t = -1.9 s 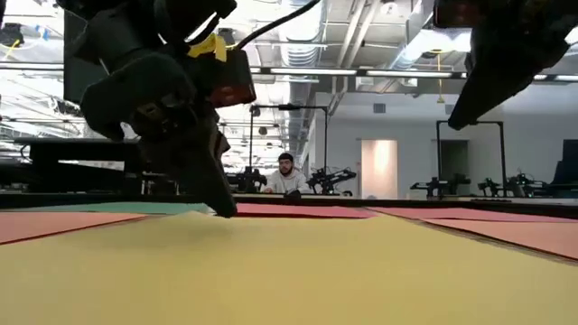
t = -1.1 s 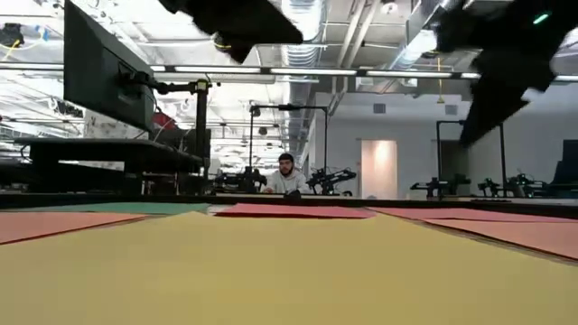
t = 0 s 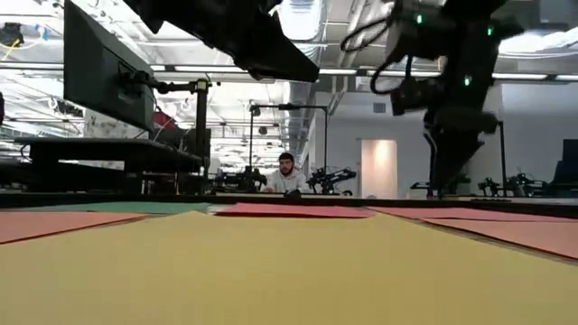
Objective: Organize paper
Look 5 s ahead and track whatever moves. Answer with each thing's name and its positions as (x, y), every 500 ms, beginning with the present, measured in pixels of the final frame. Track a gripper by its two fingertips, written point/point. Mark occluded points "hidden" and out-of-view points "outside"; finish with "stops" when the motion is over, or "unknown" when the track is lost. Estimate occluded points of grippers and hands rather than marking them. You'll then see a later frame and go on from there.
red paper sheet: (465, 214) (465, 214) (465, 214) (465, 214) (465, 214) (465, 214) (465, 214) (463, 208) (461, 201) stops
left gripper: (314, 81)/(319, 75) (311, 88)/(315, 82) (310, 90)/(314, 84) (307, 96)/(311, 90) (305, 99)/(309, 93) (305, 99)/(309, 93) (305, 99)/(309, 93) (305, 100)/(309, 93) (304, 100)/(308, 94) (303, 102)/(307, 95) (304, 106)/(308, 100)
right gripper: (437, 190)/(433, 188) (453, 212)/(446, 205) (452, 215)/(441, 207) (453, 218)/(439, 214) (444, 217)/(436, 213) (440, 217)/(434, 213) (442, 217)/(434, 212) (436, 208)/(429, 203) (427, 196)/(423, 193) (436, 194)/(431, 189) (441, 194)/(435, 189)

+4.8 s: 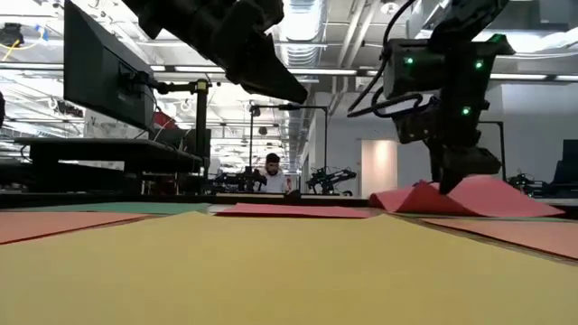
red paper sheet: (463, 199) (459, 199) (455, 199) (452, 198) (456, 197) (458, 195) (459, 192) (460, 188) (404, 195) (333, 205) (263, 215)
left gripper: (302, 103)/(306, 97) (307, 111)/(312, 105) (313, 118)/(318, 113) (326, 132)/(330, 127) (366, 169)/(370, 165) (386, 183)/(390, 180) (392, 182)/(396, 178) (398, 181)/(402, 177) (374, 136)/(378, 132) (343, 79)/(347, 76) (312, 23)/(316, 19)
right gripper: (443, 194)/(437, 188) (437, 195)/(431, 190) (430, 195)/(425, 192) (423, 194)/(419, 192) (416, 184)/(412, 182) (414, 162)/(410, 160) (415, 132)/(412, 130) (417, 103)/(413, 100) (417, 86)/(412, 83) (416, 72)/(411, 68) (415, 58)/(409, 54)

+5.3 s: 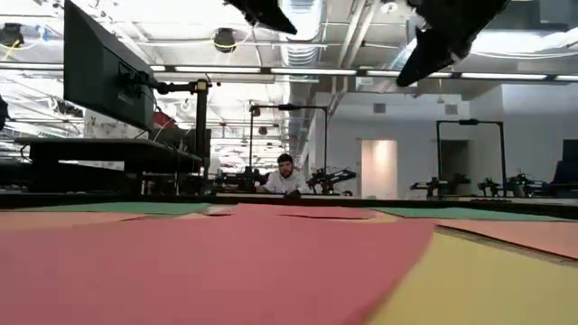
red paper sheet: (208, 266) (230, 269) (230, 269) (230, 269) (230, 269) (235, 269) (250, 263) (268, 244) (303, 225) (323, 203) (326, 188)
left gripper: (293, 34)/(296, 32) (246, 79)/(249, 77) (233, 128)/(239, 122) (244, 135)/(249, 129) (245, 135)/(250, 129) (245, 135)/(250, 130) (245, 135)/(250, 129) (245, 135)/(250, 129) (263, 98)/(268, 92) (272, 82)/(277, 76) (261, 99)/(266, 94)
right gripper: (403, 87)/(396, 82) (386, 113)/(380, 107) (453, 193)/(448, 187) (457, 218)/(449, 212) (456, 232)/(449, 229) (480, 236)/(493, 230) (499, 239)/(507, 235) (472, 178)/(478, 176) (405, 124)/(410, 122) (350, 116)/(354, 115) (328, 122)/(332, 122)

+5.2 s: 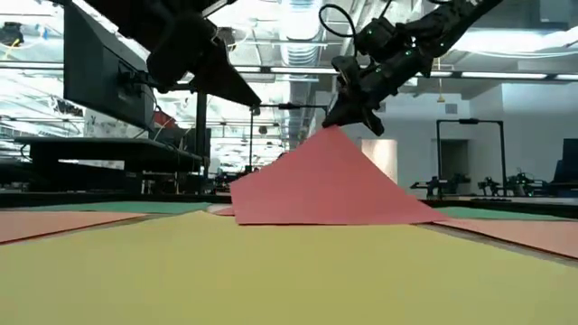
red paper sheet: (327, 186) (333, 182) (327, 179) (320, 175) (318, 173) (315, 173) (310, 174) (301, 175) (294, 177) (292, 178) (303, 181)
left gripper: (256, 107)/(261, 102) (243, 129)/(247, 125) (240, 146)/(243, 138) (236, 162)/(240, 152) (228, 173)/(235, 162) (226, 171)/(235, 163) (237, 161)/(240, 157) (244, 146)/(248, 143) (247, 139)/(251, 135) (244, 144)/(248, 140) (245, 162)/(248, 159)
right gripper: (324, 126)/(329, 125) (326, 125)/(331, 125) (319, 116)/(323, 117) (312, 107)/(316, 108) (308, 102)/(313, 104) (308, 101)/(313, 103) (313, 105)/(318, 107) (319, 112)/(323, 114) (325, 120)/(330, 121) (333, 130)/(337, 132) (335, 133)/(339, 134)

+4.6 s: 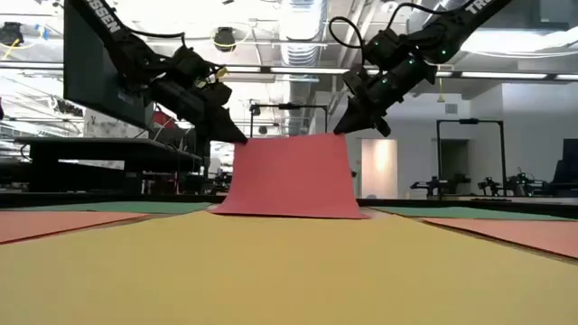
red paper sheet: (292, 178) (305, 182) (302, 188) (309, 194) (309, 201) (303, 207) (300, 210) stops
left gripper: (244, 144)/(247, 141) (245, 167)/(248, 163) (251, 154)/(256, 150) (244, 164)/(248, 161) (234, 173)/(238, 171) (223, 182)/(227, 180) (214, 192)/(218, 190) (208, 201)/(213, 200) (205, 209)/(209, 208) (209, 209)/(213, 208) (213, 209)/(217, 208)
right gripper: (334, 132)/(339, 134) (335, 133)/(339, 135) (333, 144)/(338, 145) (330, 155)/(335, 156) (337, 159)/(341, 161) (350, 160)/(354, 162) (362, 169)/(366, 172) (372, 193)/(376, 195) (379, 212)/(383, 213) (376, 212)/(379, 213) (372, 212)/(375, 213)

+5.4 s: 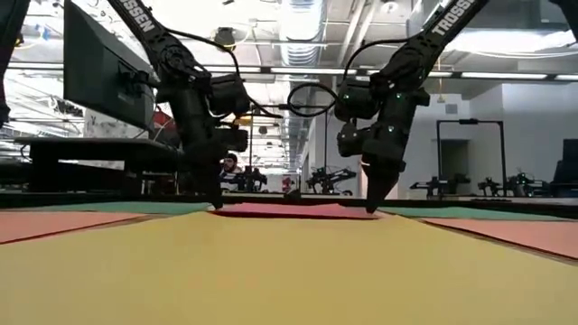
left gripper: (216, 209)/(220, 208) (213, 206)/(218, 205) (211, 204)/(217, 202) (202, 212)/(210, 210) (189, 222)/(198, 221) (188, 217)/(196, 215) (215, 215)/(222, 214) (228, 215)/(235, 214) (227, 216)/(234, 215) (222, 216)/(229, 215) (219, 216)/(225, 215)
right gripper: (368, 212)/(372, 213) (364, 210)/(368, 211) (359, 208)/(364, 209) (353, 209)/(360, 211) (349, 206)/(355, 208) (347, 202)/(353, 204) (343, 198)/(349, 200) (349, 206)/(354, 209) (354, 214)/(360, 217) (356, 216)/(362, 219) (358, 218)/(364, 220)

